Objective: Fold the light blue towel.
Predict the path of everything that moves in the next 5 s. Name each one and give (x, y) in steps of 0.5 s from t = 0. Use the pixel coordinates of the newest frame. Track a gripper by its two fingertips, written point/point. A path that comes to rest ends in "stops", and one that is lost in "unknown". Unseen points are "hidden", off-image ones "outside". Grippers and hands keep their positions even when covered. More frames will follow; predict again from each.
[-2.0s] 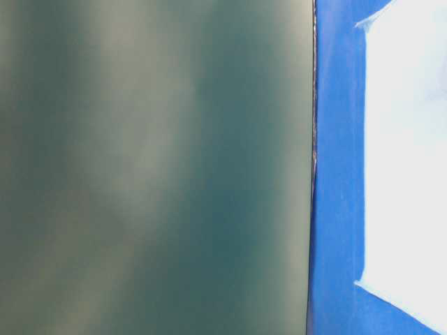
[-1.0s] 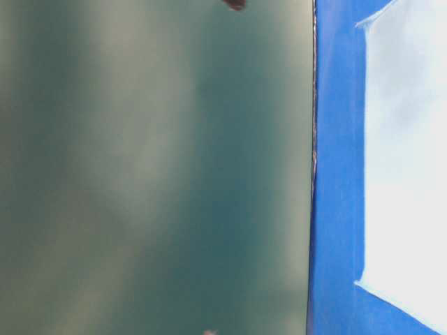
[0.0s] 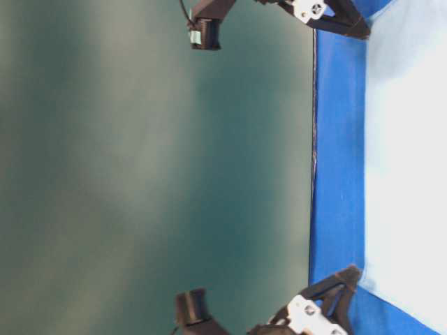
light blue towel: (412, 159) (412, 159) (405, 158) (400, 155) (421, 163) (436, 169) (439, 169) stops
left gripper: (353, 267)/(358, 273) (367, 274)/(369, 278) (346, 275)/(348, 279) (345, 277)/(347, 282) (409, 317)/(414, 325) outside outside outside (400, 299)/(431, 312) (414, 302)/(437, 312) (438, 306)/(446, 313)
right gripper: (365, 37)/(369, 31) (365, 38)/(369, 34) (356, 31)/(359, 27) (337, 29)/(340, 24) (382, 1)/(386, 0) outside outside outside outside outside outside

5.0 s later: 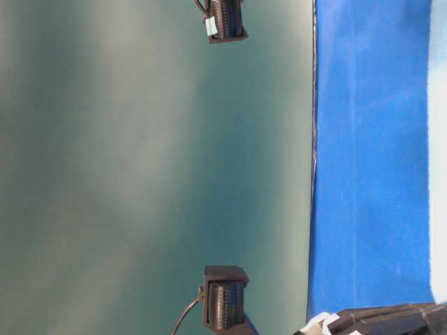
light blue towel: (439, 166) (431, 165) (367, 167) (347, 167) (323, 146) (317, 94) (326, 32) (353, 13) (389, 109) (398, 134) (401, 140)
left gripper: (439, 306)/(446, 313) (431, 316)/(435, 324) (297, 317)/(301, 325) (269, 314)/(274, 323) (242, 223)/(249, 232) (235, 109)/(243, 115) (240, 18)/(250, 19) (281, 1)/(294, 1) (391, 126)/(400, 133) (357, 181)/(367, 195) (286, 218)/(297, 239)
right gripper: outside outside outside (235, 0)/(238, 0) (217, 54)/(220, 52) (206, 84)/(210, 80) (208, 75)/(211, 70) (257, 72)/(261, 68) (277, 147)/(280, 143) (263, 153)/(267, 148) (241, 140)/(244, 136)

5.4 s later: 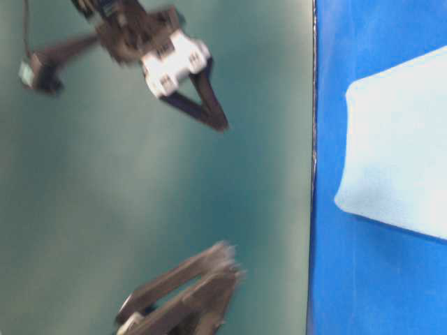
light blue towel: (402, 145) (402, 145) (402, 145) (402, 145) (402, 145) (402, 145) (400, 145) (388, 141) (384, 140) (393, 137) (406, 134)
left gripper: (229, 248)/(241, 274) outside outside (228, 269)/(233, 273) (311, 205)/(316, 211) (348, 193)/(352, 198) (349, 204)/(351, 209) (313, 200)/(316, 204) (308, 200)/(312, 204) (344, 209)/(347, 218) (390, 222)/(392, 236)
right gripper: (223, 130)/(226, 126) (215, 76)/(220, 71) (207, 34)/(213, 29) (244, 66)/(248, 62) (314, 96)/(318, 91) (355, 114)/(359, 109) (351, 113)/(354, 109) (326, 107)/(329, 103) (315, 103)/(318, 99) (344, 92)/(349, 86) (385, 78)/(390, 71)

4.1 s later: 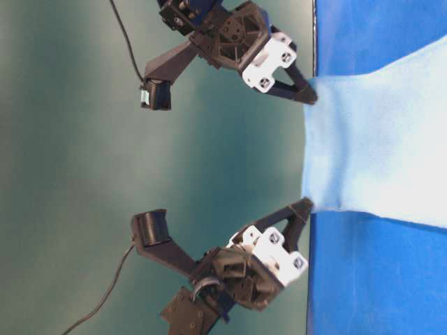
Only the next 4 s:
light blue towel: (383, 140) (395, 136) (408, 133) (421, 130) stops
left gripper: (307, 200)/(311, 204) (354, 212)/(356, 222) (400, 225)/(401, 239) (446, 237)/(446, 257) (399, 237)/(439, 257) (237, 321)/(247, 327) outside outside outside
right gripper: (312, 103)/(316, 98) (353, 89)/(357, 83) (394, 75)/(399, 68) (434, 62)/(441, 53) (403, 72)/(411, 63) (237, 17)/(247, 10) outside outside outside

